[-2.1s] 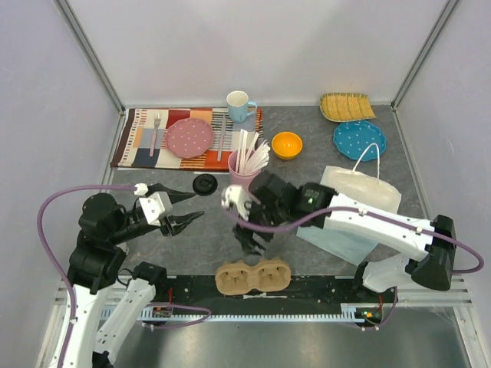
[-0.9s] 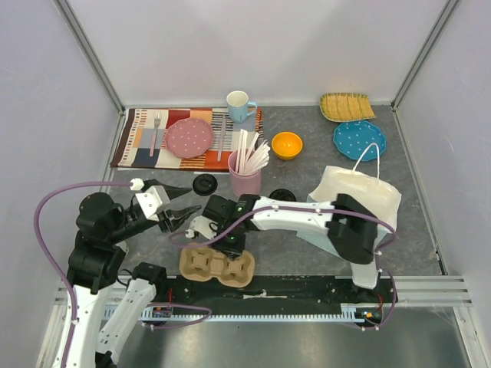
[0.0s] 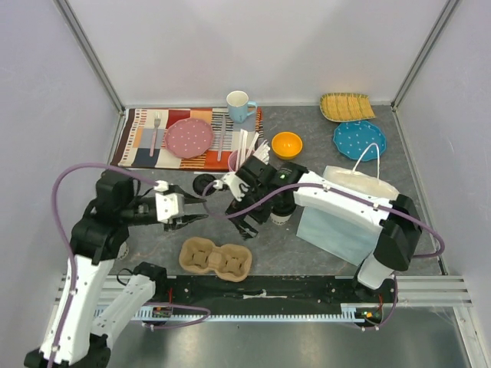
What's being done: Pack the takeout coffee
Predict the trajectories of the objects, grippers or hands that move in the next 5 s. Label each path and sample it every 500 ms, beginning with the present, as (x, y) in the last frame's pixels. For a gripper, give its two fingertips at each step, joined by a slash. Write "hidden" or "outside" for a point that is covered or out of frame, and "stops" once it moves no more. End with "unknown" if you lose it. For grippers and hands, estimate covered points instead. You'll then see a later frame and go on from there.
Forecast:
brown cardboard cup carrier: (216, 259) (216, 259) (216, 259) (219, 247) (223, 235) (224, 228) (223, 229) (222, 229) (221, 228) stops
brown cardboard cup carrier: (216, 260) (216, 260) (216, 260) (220, 248) (224, 237) (226, 229) (225, 230) (224, 231) (223, 230) stops
robot's left gripper: (207, 203)/(208, 215) (220, 266)/(213, 278) (230, 272)/(224, 283) (232, 264)/(232, 264) (232, 229)/(232, 229) (229, 215)/(229, 215) (226, 216)/(226, 216) (226, 217)/(227, 218) (230, 217)/(231, 217) (228, 214)/(228, 214) (223, 209)/(223, 209)
robot's right gripper: (243, 237)/(255, 216) (262, 219)/(280, 203) (266, 220)/(284, 205) (266, 220)/(284, 205) (257, 220)/(274, 209) (242, 217)/(256, 212) (232, 219)/(245, 214) (238, 216)/(248, 213) (240, 214)/(248, 212) (239, 212)/(246, 210) (250, 223)/(257, 221)

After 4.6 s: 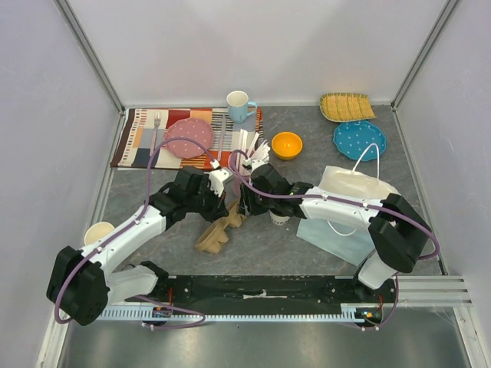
brown cardboard cup carrier: (220, 227) (219, 225) (218, 222) (220, 220) (219, 221) (217, 223) (217, 223) (217, 223) (216, 219) (214, 210) (209, 207)
brown cardboard cup carrier: (222, 228) (220, 226) (220, 224) (222, 222) (220, 223) (219, 225) (219, 225) (219, 225) (218, 220) (216, 211) (211, 208)
robot's left gripper: (227, 213)/(227, 213) (224, 211)/(224, 211) (229, 212)/(232, 214) (232, 218)/(234, 219) (227, 216)/(227, 216) (220, 208)/(220, 208) (216, 210)/(225, 221) (213, 221)/(220, 226) (219, 230)/(222, 231) (219, 227)/(219, 227) (211, 210)/(211, 210)
robot's right gripper: (239, 212)/(246, 209) (254, 226)/(260, 224) (244, 222)/(253, 219) (243, 220)/(253, 216) (241, 220)/(254, 214) (230, 214)/(248, 204) (226, 228)/(242, 218) (231, 225)/(249, 215) (233, 222)/(251, 212) (233, 223)/(250, 213) (209, 218)/(225, 207)

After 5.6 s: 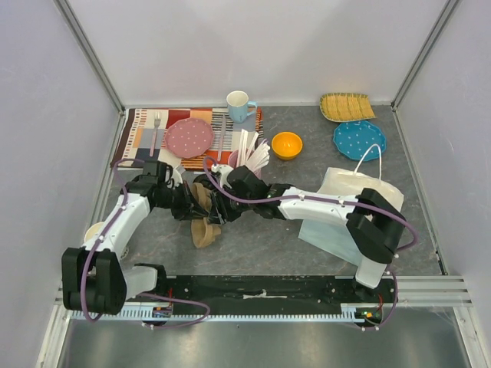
brown cardboard cup carrier: (203, 215) (202, 213) (201, 211) (200, 211) (200, 211) (200, 212) (199, 212) (195, 213) (191, 213) (195, 208) (196, 209)
brown cardboard cup carrier: (205, 215) (204, 213) (203, 211) (203, 211) (202, 211) (202, 212) (201, 212) (197, 213) (193, 213) (197, 208) (198, 209)
robot's left gripper: (207, 215)/(207, 215) (205, 215)/(210, 211) (197, 210)/(199, 209) (197, 221)/(200, 220) (200, 227)/(203, 226) (202, 229)/(204, 229) (202, 227)/(202, 227) (196, 225)/(196, 225) (190, 224)/(199, 221) (196, 219)/(196, 219) (198, 221)/(198, 221)
robot's right gripper: (208, 222)/(216, 218) (208, 222)/(213, 219) (205, 221)/(210, 219) (205, 221)/(209, 219) (205, 220)/(209, 219) (206, 219)/(210, 218) (205, 217)/(209, 215) (218, 220)/(223, 218) (218, 226)/(224, 223) (211, 226)/(224, 219) (201, 225)/(211, 218)

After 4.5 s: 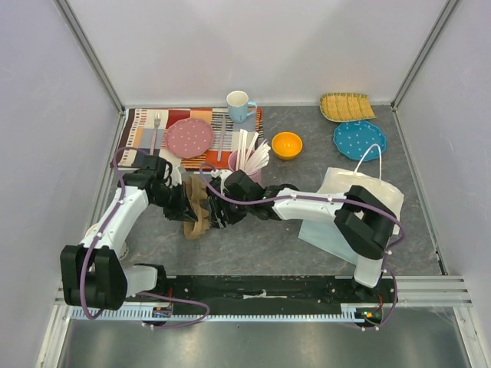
robot's left gripper: (196, 219)/(196, 219) (198, 221)/(198, 221) (198, 223)/(198, 223) (192, 220)/(192, 220) (186, 222)/(186, 222) (191, 221)/(196, 219) (190, 222)/(192, 221) (181, 219)/(182, 218) (188, 208)/(198, 204) (190, 211)/(191, 211) (185, 214)/(189, 212)
robot's right gripper: (211, 226)/(224, 219) (201, 225)/(211, 219) (201, 226)/(206, 223) (198, 223)/(200, 222) stops

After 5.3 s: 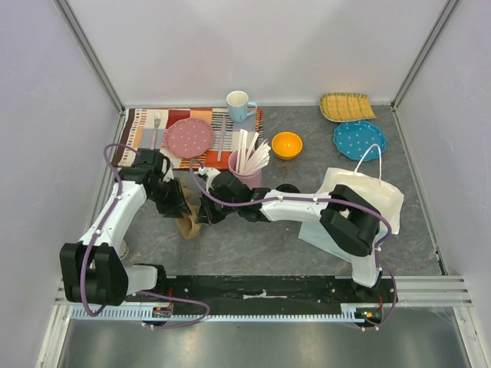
robot's left gripper: (184, 216)/(190, 213) (187, 222)/(193, 219) (187, 219)/(189, 218) (185, 219)/(186, 219) (186, 217)/(186, 217) (183, 217)/(183, 217) (180, 217)/(180, 217) stops
robot's right gripper: (199, 220)/(199, 220) (200, 219)/(200, 219) (199, 219)/(199, 219) (198, 219)/(198, 219) (198, 218)/(198, 218) (198, 218)/(198, 218) (205, 230)/(210, 227) (190, 226)/(202, 219) (181, 222)/(192, 216) stops

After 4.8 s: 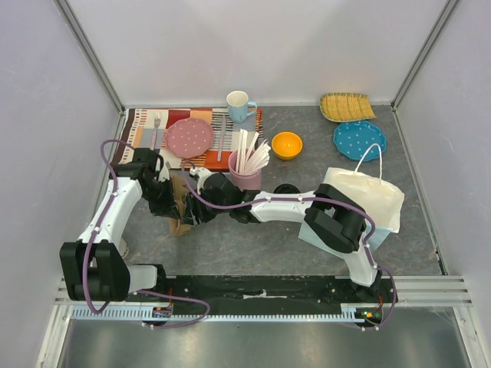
brown cardboard cup carrier: (178, 205) (177, 203) (176, 201) (175, 200) (176, 200) (176, 200) (169, 196) (151, 159) (145, 132) (173, 132) (192, 167)
brown cardboard cup carrier: (180, 205) (179, 203) (179, 201) (178, 200) (178, 200) (178, 200) (179, 198) (180, 195) (189, 193) stops
robot's left gripper: (178, 216)/(178, 216) (177, 215)/(177, 215) (176, 211)/(176, 211) (173, 205)/(174, 205) (174, 214)/(178, 212) (174, 216)/(176, 215) (171, 210)/(171, 210) (161, 187)/(161, 187) (144, 165)/(144, 165) (150, 169)/(150, 169) (160, 176)/(160, 176)
robot's right gripper: (182, 221)/(192, 216) (182, 217)/(188, 215) (184, 216)/(186, 215) (184, 216)/(185, 215) (184, 215)/(185, 215) (184, 215)/(185, 215) (185, 214)/(186, 213) (189, 211)/(191, 210) (206, 208)/(218, 201) (195, 197)/(208, 185) (245, 154)/(262, 134)

